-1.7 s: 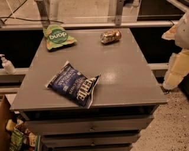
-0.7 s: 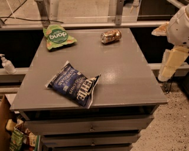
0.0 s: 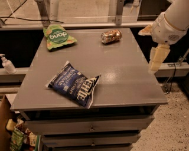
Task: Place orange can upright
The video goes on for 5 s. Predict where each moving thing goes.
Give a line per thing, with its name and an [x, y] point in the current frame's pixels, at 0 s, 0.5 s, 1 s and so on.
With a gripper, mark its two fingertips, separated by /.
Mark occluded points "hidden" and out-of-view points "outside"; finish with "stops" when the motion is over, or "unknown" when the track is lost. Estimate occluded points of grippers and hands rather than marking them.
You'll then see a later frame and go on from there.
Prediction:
robot gripper: [139, 33]/[152, 72] [133, 29]/[144, 67] [131, 28]/[142, 65] [130, 27]/[141, 64] [127, 24]/[135, 60] [124, 23]/[131, 56] [120, 22]/[129, 54] [118, 20]/[127, 51] [117, 17]/[126, 47] [116, 16]/[126, 45] [117, 17]/[126, 46]

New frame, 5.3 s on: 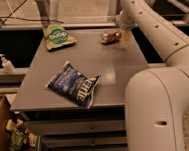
orange can: [111, 37] [111, 37] [111, 37] [110, 37] [110, 36] [110, 34] [113, 30] [113, 30] [113, 30] [115, 33] [118, 36]
robot gripper: [116, 17]/[125, 46] [113, 17]/[122, 46] [111, 18]/[120, 45] [111, 27]/[117, 41] [111, 30]/[115, 40] [112, 28]/[116, 38] [114, 23]/[119, 34] [115, 23]/[120, 34] [116, 23]/[120, 35] [118, 25]/[123, 36] [119, 28]/[126, 36]

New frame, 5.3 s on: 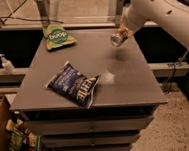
orange can: [119, 38] [122, 42] [124, 45] [125, 49] [123, 53] [122, 53] [118, 53] [116, 52] [114, 52] stops
robot gripper: [120, 29]/[128, 37] [122, 33]/[130, 40] [123, 37]/[131, 42] [123, 41]/[132, 46] [120, 45]/[130, 50] [119, 45]/[130, 50] [114, 46]/[125, 50] [108, 44]/[131, 52] [102, 42]/[137, 55] [100, 42]/[135, 53] [98, 42]/[133, 50]

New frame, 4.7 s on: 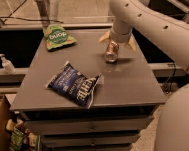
orange can: [112, 52] [115, 52] [113, 52] [113, 52] [113, 51] [111, 49] [108, 47] [107, 47] [106, 46] [111, 46] [114, 47]
robot gripper: [99, 42]/[134, 52] [98, 42]/[133, 50] [100, 45]/[128, 50] [106, 47]/[122, 50] [107, 46]/[121, 50] [105, 43]/[119, 48] [102, 41]/[116, 47] [100, 39]/[114, 46] [99, 37]/[112, 45] [103, 34]/[114, 43] [107, 34]/[115, 42]

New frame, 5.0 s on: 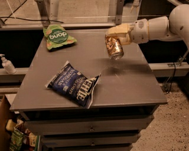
orange can: [114, 47] [115, 46] [114, 46] [115, 47] [119, 50] [117, 49] [117, 48] [122, 49] [128, 52] [129, 55] [129, 58]
robot gripper: [107, 34]/[115, 42] [107, 33]/[116, 41] [107, 34]/[115, 40] [108, 36]/[114, 39] [113, 41]/[116, 38] [111, 40]/[115, 38] [112, 41]/[115, 37] [119, 43]/[121, 38] [126, 47]/[127, 40] [127, 51]/[129, 44] [129, 55]/[130, 47]

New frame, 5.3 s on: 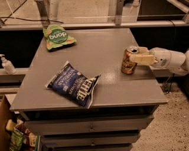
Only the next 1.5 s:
robot gripper: [130, 58]/[131, 49] [132, 59]/[133, 50] [139, 64]/[131, 46] [154, 64]/[137, 41]

